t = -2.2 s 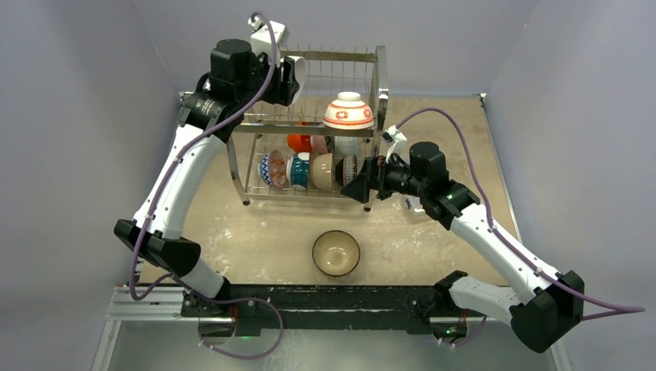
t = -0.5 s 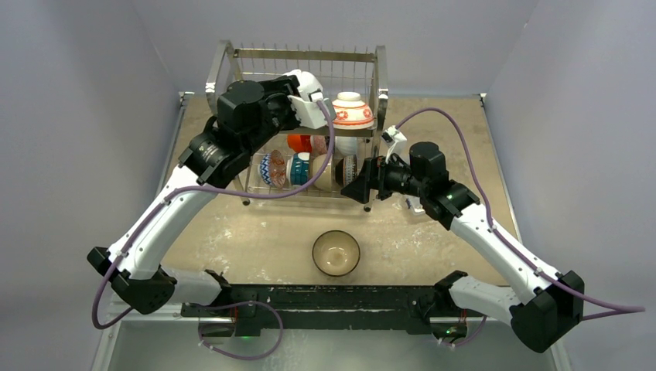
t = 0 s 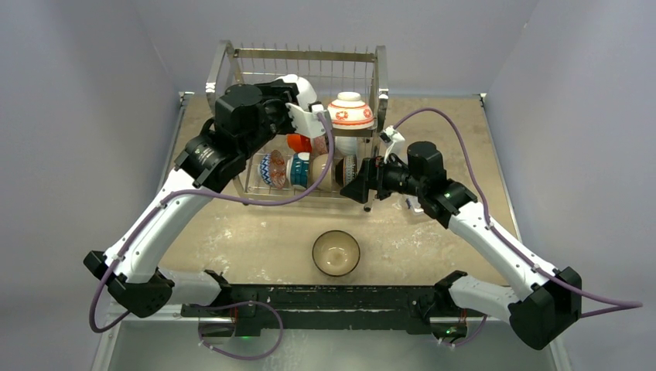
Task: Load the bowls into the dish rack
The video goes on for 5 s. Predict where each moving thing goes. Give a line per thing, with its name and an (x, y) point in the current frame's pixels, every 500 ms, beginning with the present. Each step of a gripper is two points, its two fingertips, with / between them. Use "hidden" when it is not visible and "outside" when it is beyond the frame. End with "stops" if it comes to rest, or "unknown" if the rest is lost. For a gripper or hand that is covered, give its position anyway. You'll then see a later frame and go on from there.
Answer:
white bowl: (294, 93) (293, 100) (293, 103) (291, 111) stops
robot's left gripper: (285, 82)/(292, 103) (285, 89)/(291, 110) (288, 91)/(293, 113) (295, 103)/(299, 131) (279, 116)/(293, 156) (265, 175)/(288, 211) (278, 213)/(300, 220) (297, 246)/(315, 238) (304, 249)/(319, 240) (311, 251)/(325, 242) (321, 258)/(336, 250)
robot's right gripper: (342, 190)/(361, 183) (341, 190)/(360, 183) (341, 190)/(360, 182) (341, 189)/(360, 182) (341, 190)/(360, 182) (351, 213)/(370, 207) (355, 239)/(373, 237) (347, 251)/(361, 251) (344, 253)/(352, 253) (348, 254)/(351, 254) (352, 251)/(355, 251)

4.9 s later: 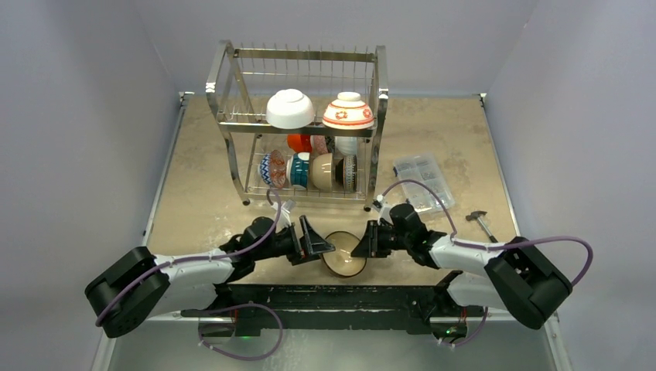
brown bowl with beige interior: (343, 254) (344, 242) (350, 222) (351, 196) (344, 164) (333, 130) (327, 86) (325, 62) (318, 52) stops
robot's left gripper: (320, 255)/(334, 247) (330, 256)/(346, 249) (327, 231)/(347, 229) (316, 190)/(340, 197) (301, 146)/(332, 156) (298, 103)/(336, 111) (285, 64)/(325, 67) (279, 54)/(313, 53) (284, 52)/(312, 54) (270, 45)/(303, 55) (290, 49)/(315, 52)
robot's right gripper: (351, 253)/(354, 253) (351, 240)/(354, 240) (359, 218)/(361, 218) (364, 186)/(367, 185) (355, 148)/(358, 147) (342, 116)/(345, 114) (339, 69)/(343, 68) (344, 37)/(347, 36) (329, 42)/(332, 41) (325, 40)/(328, 40) (323, 44)/(326, 43)

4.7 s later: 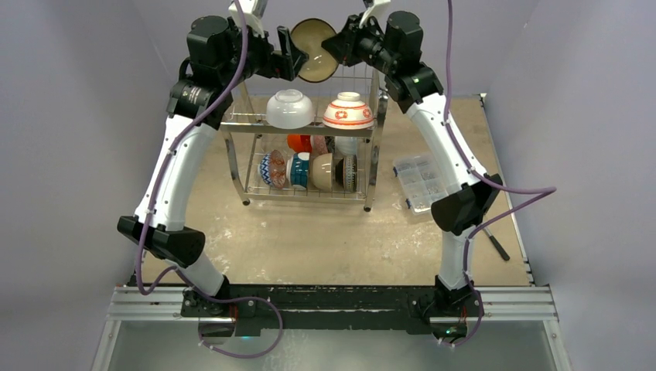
brown bowl with beige interior: (314, 50) (317, 52) (317, 51) (316, 50) (317, 51) (319, 53) (311, 60) (296, 67) (277, 64) (254, 59) (269, 67)
robot's left gripper: (276, 46)/(308, 55) (297, 54)/(319, 54) (304, 60)/(320, 59) (298, 53)/(309, 54) (302, 55)/(313, 55) (307, 55)/(316, 56) (298, 60)/(308, 56) (279, 56)/(281, 55) (258, 58)/(261, 57) (227, 47)/(230, 47) (242, 45)/(245, 46)
robot's right gripper: (324, 41)/(327, 40) (325, 42)/(327, 41) (325, 40)/(328, 39) (325, 39)/(328, 38) (324, 39)/(327, 38) (325, 40)/(328, 38) (321, 37)/(332, 32) (320, 37)/(336, 29) (320, 40)/(338, 31) (316, 45)/(334, 34) (314, 49)/(327, 40)

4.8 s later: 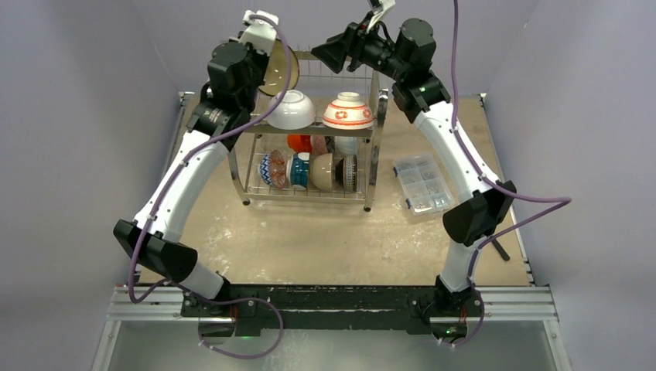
white bowl: (290, 110) (290, 110) (290, 110) (290, 110) (290, 110) (291, 113) (291, 117) (291, 124) (290, 162) (300, 280) (314, 332)
brown bowl with beige interior: (275, 68) (257, 67) (242, 66) (244, 70) (250, 76) (261, 85) (266, 86) (279, 87) (303, 93) stops
robot's left gripper: (247, 48)/(250, 49) (230, 37)/(233, 38) (231, 43)/(233, 45) (238, 48)/(240, 50) (252, 50)/(256, 55) (251, 43)/(275, 62) (249, 44)/(282, 64) (258, 41)/(297, 61) (259, 39)/(301, 57) (267, 77)/(306, 89) (265, 92)/(304, 98)
robot's right gripper: (313, 49)/(327, 40) (314, 49)/(326, 41) (313, 53)/(325, 45) (313, 56)/(325, 48) (313, 56)/(326, 48) (314, 58)/(326, 49) (314, 58)/(326, 49) (314, 57)/(328, 48) (313, 60)/(327, 49) (313, 62)/(327, 52) (313, 67)/(328, 57)

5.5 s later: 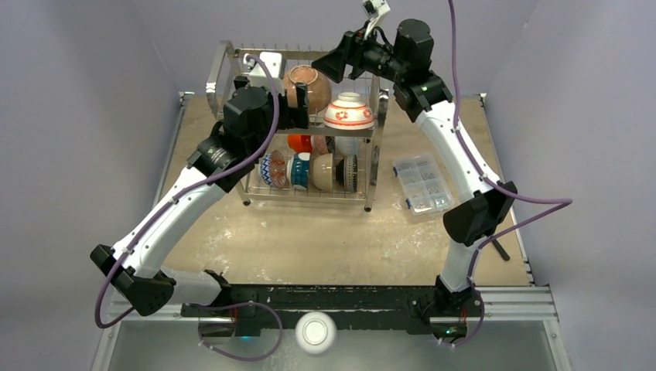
white bowl: (316, 333) (316, 333) (316, 333) (316, 333) (316, 333) (316, 332) (319, 320) (329, 284) (334, 260) (337, 240) (339, 235)
robot's left gripper: (268, 95)/(307, 100) (272, 95)/(309, 98) (258, 144)/(289, 146) (271, 217)/(296, 213) (282, 233)/(306, 226) (276, 229)/(302, 222) (267, 226)/(294, 219) (263, 213)/(291, 206) (279, 232)/(303, 226) (303, 240)/(324, 234) (317, 241)/(333, 234)
robot's right gripper: (313, 63)/(328, 53) (314, 68)/(330, 58) (349, 82)/(371, 65) (366, 195)/(381, 183) (342, 273)/(350, 263) (303, 335)/(303, 330) (306, 351)/(306, 345) (318, 282)/(321, 277) (316, 254)/(324, 245) (342, 237)/(359, 233) (342, 242)/(358, 241)

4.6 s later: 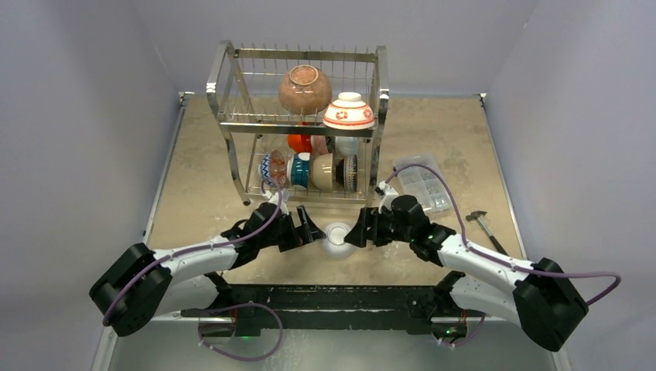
white bowl: (337, 240) (339, 234) (340, 229) (348, 222) (348, 222) (352, 231) (355, 236) (351, 230) (346, 223) stops
robot's left gripper: (305, 241)/(325, 235) (320, 241)/(336, 235) (327, 236)/(341, 230) (332, 227)/(342, 218) (330, 222)/(343, 211) (337, 219)/(349, 208) (331, 222)/(347, 212) (334, 248)/(350, 238) (337, 237)/(350, 225) (323, 229)/(335, 215) (334, 226)/(345, 215)
robot's right gripper: (344, 239)/(362, 236) (342, 242)/(357, 241) (341, 243)/(355, 241) (342, 239)/(356, 236) (350, 219)/(369, 219) (353, 212)/(370, 214) (352, 217)/(368, 219) (354, 227)/(368, 227) (351, 227)/(363, 226) (354, 218)/(370, 218) (350, 219)/(362, 218)

